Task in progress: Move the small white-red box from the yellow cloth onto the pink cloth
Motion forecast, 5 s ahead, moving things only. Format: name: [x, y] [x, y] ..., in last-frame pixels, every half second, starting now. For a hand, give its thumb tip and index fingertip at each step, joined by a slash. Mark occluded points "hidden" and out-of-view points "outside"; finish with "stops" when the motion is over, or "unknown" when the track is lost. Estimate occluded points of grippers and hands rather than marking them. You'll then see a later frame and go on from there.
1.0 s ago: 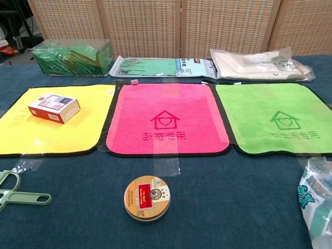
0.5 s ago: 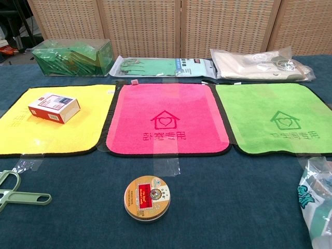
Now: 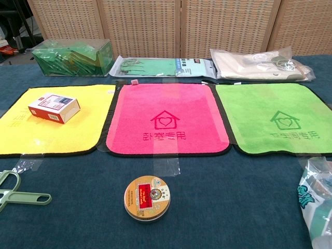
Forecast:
small white-red box: [54, 108] [54, 108] [54, 108] [54, 108] [54, 108] [54, 108] [54, 108] [54, 108] [59, 108] [73, 109] [89, 112]
five-fingered robot hand: outside outside outside outside outside outside [15, 101]/[16, 90] [26, 102]/[28, 90] [41, 104]/[42, 91] [57, 107]/[59, 91] [73, 110]/[75, 93]

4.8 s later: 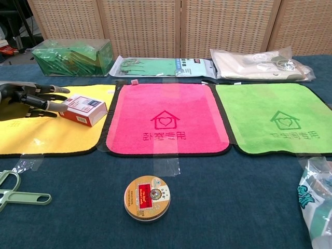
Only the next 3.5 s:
small white-red box: [83, 110] [97, 114] [114, 119] [134, 123] [146, 125] stops
five-fingered robot hand: [67, 108]/[69, 91] [82, 113]/[85, 95] [100, 118]/[102, 98] [120, 120]/[123, 98] [120, 113]/[122, 88] [60, 92]/[68, 55] [21, 96]/[36, 46] outside

